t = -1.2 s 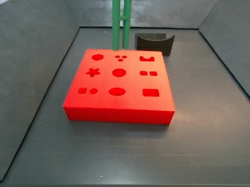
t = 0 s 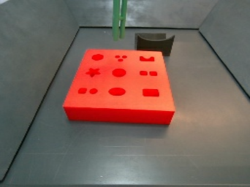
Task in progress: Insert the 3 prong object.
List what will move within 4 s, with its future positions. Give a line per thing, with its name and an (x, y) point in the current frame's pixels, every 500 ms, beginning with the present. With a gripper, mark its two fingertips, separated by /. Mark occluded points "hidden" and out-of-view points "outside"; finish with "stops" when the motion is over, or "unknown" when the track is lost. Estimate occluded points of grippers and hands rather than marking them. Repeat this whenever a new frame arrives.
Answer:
green three-prong peg: (120, 5) (122, 14) (125, 22) (124, 26) (123, 27) (122, 28) (121, 29) (121, 30) (124, 37)
robot gripper: outside outside (118, 9)/(135, 6) (116, 14)/(133, 10) (115, 16)/(132, 12) (115, 17)/(131, 13) (114, 18)/(131, 14) (113, 18)/(130, 14) (117, 25)/(134, 22)

